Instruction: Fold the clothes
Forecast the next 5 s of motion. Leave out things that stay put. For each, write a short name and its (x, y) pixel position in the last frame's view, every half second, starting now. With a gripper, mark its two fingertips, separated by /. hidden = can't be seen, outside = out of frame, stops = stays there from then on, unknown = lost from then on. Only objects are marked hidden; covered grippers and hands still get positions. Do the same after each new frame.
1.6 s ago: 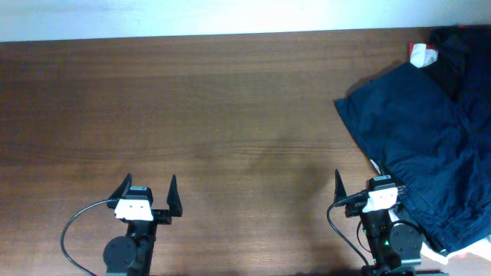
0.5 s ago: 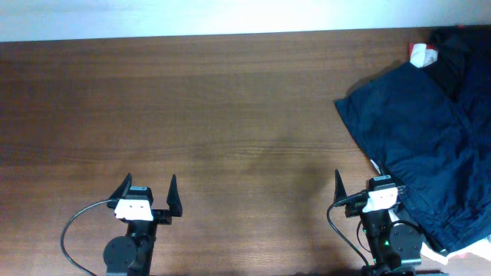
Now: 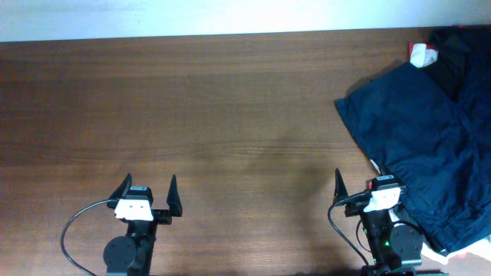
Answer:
navy blue shorts: (432, 152) (432, 152) (432, 152) (432, 152) (432, 152) (421, 149) (392, 142) (364, 135) (346, 130) stops
robot's left gripper: (131, 175)/(172, 177) (131, 175)/(172, 176) (131, 152)/(172, 153) (140, 153)/(179, 155) (140, 153)/(179, 155) (140, 153)/(179, 155) (140, 153)/(179, 155) (140, 153)/(179, 154) (160, 145)/(196, 152) (234, 172)/(263, 176) (295, 209)/(317, 208)
robot's right gripper: (338, 170)/(378, 163) (340, 171)/(380, 167) (341, 153)/(381, 150) (337, 123)/(374, 116) (342, 132)/(364, 128) (366, 129)/(366, 129) (357, 81)/(357, 81) (228, 94)/(235, 89) (292, 113)/(328, 107) (357, 127)/(395, 136) (360, 127)/(398, 137)

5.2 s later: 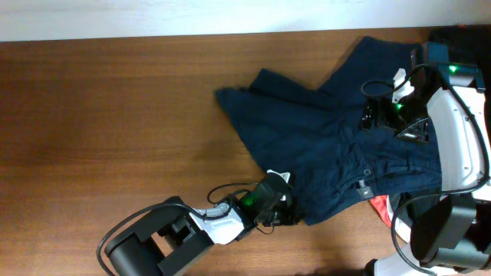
navy blue shorts: (345, 130) (299, 134) (251, 132) (213, 130) (209, 127) (191, 128) (175, 130) (199, 137) (247, 151) (249, 148) (251, 145)
robot's left gripper: (305, 212)/(306, 212) (216, 181)/(216, 181) (106, 134)/(129, 115) (170, 205)/(197, 184) (218, 210)/(218, 210) (137, 194)/(137, 194) (130, 204)/(130, 204) (127, 209)/(134, 199) (128, 204)/(138, 191) (159, 168)/(169, 162) (166, 139)/(174, 136)
robot's right gripper: (360, 127)/(397, 137) (360, 126)/(397, 136) (356, 126)/(393, 137) (356, 126)/(393, 137) (356, 126)/(393, 137) (338, 141)/(372, 151) (282, 170)/(305, 177) (308, 160)/(308, 160) (375, 201)/(375, 201) (372, 205)/(372, 205) (364, 194)/(364, 194)

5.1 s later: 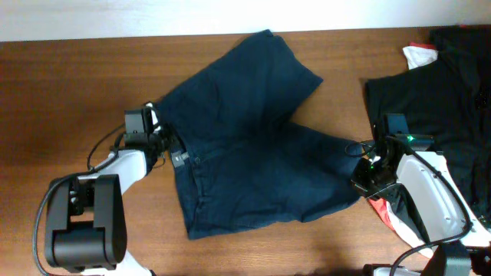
navy blue shorts: (252, 144) (252, 143) (252, 142) (252, 141) (253, 141) (236, 158) (223, 151) (218, 149) (217, 148) stops
robot's left gripper: (165, 133)/(172, 130) (170, 140)/(181, 135) (181, 149)/(190, 145) (166, 134)/(179, 127) (189, 145)/(195, 143) (169, 170)/(169, 170) (142, 155)/(146, 153) (133, 154)/(158, 145) (144, 208)/(169, 191) (161, 256)/(176, 230) (164, 247)/(171, 229)
robot's right gripper: (360, 193)/(361, 193) (353, 191)/(354, 192) (352, 191)/(354, 192) (352, 190)/(354, 191) (352, 190)/(354, 191) (354, 186)/(356, 187) (352, 184)/(359, 188) (334, 185)/(358, 197) (323, 190)/(346, 207) (316, 197)/(335, 215) (317, 197)/(333, 213)

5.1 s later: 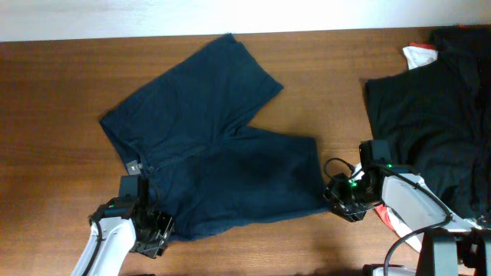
navy blue shorts: (215, 146) (215, 146) (240, 139) (266, 132) (276, 130) (261, 126) (253, 123) (250, 121) stops
robot's left gripper: (164, 245)/(171, 230) (168, 235)/(168, 235) (176, 189)/(177, 189) (200, 198)/(200, 198) (192, 165)/(192, 165) (171, 148)/(172, 146) (159, 141)/(161, 136) (156, 138)/(164, 124) (165, 166)/(182, 146) (172, 171)/(192, 151) (168, 180)/(188, 161)
robot's right gripper: (318, 197)/(332, 210) (326, 203)/(326, 203) (370, 151)/(370, 151) (404, 125)/(404, 125) (362, 75)/(362, 75) (322, 50)/(322, 50) (317, 52)/(317, 52) (294, 40)/(326, 43) (306, 106)/(339, 110) (324, 120)/(357, 128) (331, 127)/(365, 135)

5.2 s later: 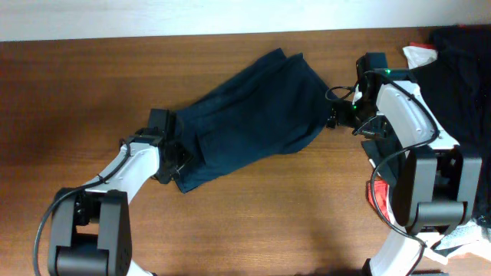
navy blue shorts: (249, 120) (242, 130) (229, 149) (229, 157) (229, 157) (247, 157) (251, 156) (253, 156) (253, 156) (257, 156) (289, 163)
robot's left gripper: (171, 172)/(184, 159) (168, 192)/(168, 192) (160, 168)/(160, 168) (165, 151)/(165, 151) (162, 145)/(162, 145) (212, 144)/(212, 144) (255, 134)/(255, 134) (254, 107)/(270, 108) (214, 94)/(230, 91) (210, 109)/(228, 106) (209, 111)/(227, 108)
robot's right gripper: (331, 127)/(365, 136) (326, 123)/(332, 124) (252, 154)/(253, 153) (208, 184)/(212, 180) (292, 151)/(297, 150) (297, 167)/(302, 166) (297, 167)/(302, 167) (310, 157)/(321, 157) (284, 136)/(304, 135) (272, 155)/(272, 155) (321, 163)/(321, 163)

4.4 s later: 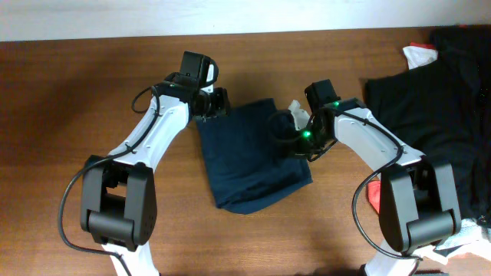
navy blue shorts: (253, 156) (285, 162) (316, 168) (329, 170) (331, 171) (306, 158) (179, 101) (121, 106) (114, 109) (105, 114) (91, 118)
robot's left gripper: (210, 108)/(228, 105) (209, 111)/(227, 108) (208, 116)/(228, 112) (244, 105)/(271, 108) (280, 135)/(302, 140) (287, 147)/(287, 147) (130, 109)/(130, 109) (72, 129)/(80, 125) (84, 75)/(119, 61) (165, 104)/(195, 98) (130, 128)/(162, 119)
robot's right gripper: (277, 154)/(278, 154) (305, 159)/(306, 159) (366, 166)/(378, 169) (383, 156)/(415, 168) (373, 158)/(408, 170) stops

